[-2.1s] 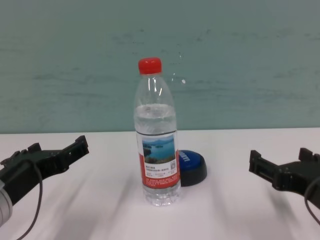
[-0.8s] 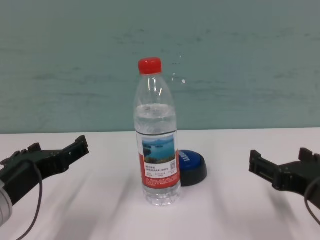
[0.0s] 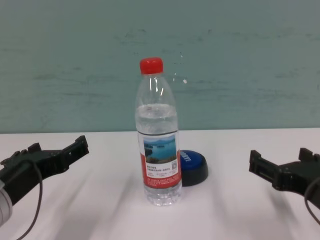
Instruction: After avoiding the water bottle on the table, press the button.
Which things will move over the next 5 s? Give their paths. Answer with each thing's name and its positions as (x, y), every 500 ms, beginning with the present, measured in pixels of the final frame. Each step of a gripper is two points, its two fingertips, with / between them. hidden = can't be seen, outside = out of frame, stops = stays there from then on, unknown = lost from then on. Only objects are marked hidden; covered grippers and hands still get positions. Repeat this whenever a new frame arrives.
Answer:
robot's left gripper: (22, 135)/(69, 142) (9, 139)/(60, 149) (17, 148)/(71, 164) (31, 160)/(86, 184) (28, 168)/(82, 198) (12, 173)/(63, 208) (10, 159)/(56, 193) (43, 134)/(83, 164) (68, 119)/(106, 147) (79, 116)/(116, 140) (92, 121)/(128, 143)

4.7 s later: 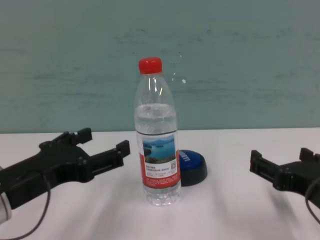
robot's left gripper: (84, 118)/(121, 141) (96, 123)/(132, 145) (100, 125)/(136, 147) (101, 121)/(138, 145) (90, 115)/(131, 143) (62, 115)/(107, 146) (22, 122)/(71, 153) outside/(32, 162) outside/(31, 169) outside/(46, 164) outside/(46, 160)

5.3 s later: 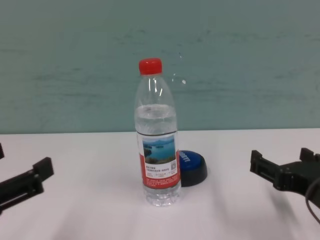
robot's left gripper: outside/(37, 156) outside/(27, 145) (4, 112)/(43, 135) (25, 106)/(60, 128) (48, 104)/(79, 124) (71, 106)/(100, 125) (95, 109)/(122, 127) (99, 112)/(125, 130) (95, 112)/(122, 130) (80, 106)/(109, 126) (55, 105)/(87, 127)

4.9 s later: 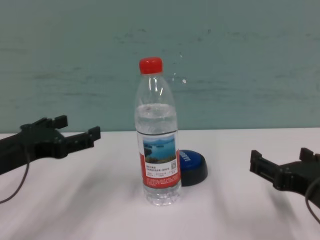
robot's left gripper: (60, 105)/(91, 126) (38, 101)/(75, 125) (37, 96)/(78, 122) (50, 112)/(93, 138) (61, 134)/(105, 161) (61, 146)/(106, 174) (57, 151)/(103, 179) (52, 154)/(99, 181) (53, 157)/(99, 183) stops

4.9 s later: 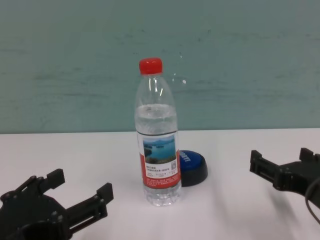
robot's right gripper: (255, 143)/(302, 143) (253, 123)/(300, 122) (244, 86)/(293, 82) (238, 79)/(288, 75) (239, 93)/(287, 89) (219, 120)/(266, 112) (209, 147)/(254, 135) (210, 158)/(254, 147) (212, 154)/(256, 144) (217, 151)/(261, 140) (219, 152)/(263, 141)

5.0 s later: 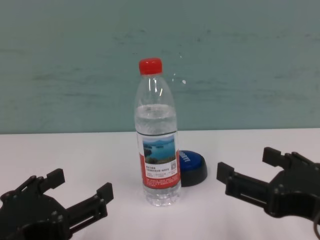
robot's right gripper: (219, 152)/(263, 141) (212, 144)/(256, 133) (196, 128)/(240, 117) (185, 125)/(226, 114) (177, 132)/(218, 120) (170, 136)/(211, 124) (166, 139)/(206, 127) (166, 141)/(206, 128) (169, 141)/(209, 128) (186, 138)/(224, 126) (205, 133)/(243, 122)

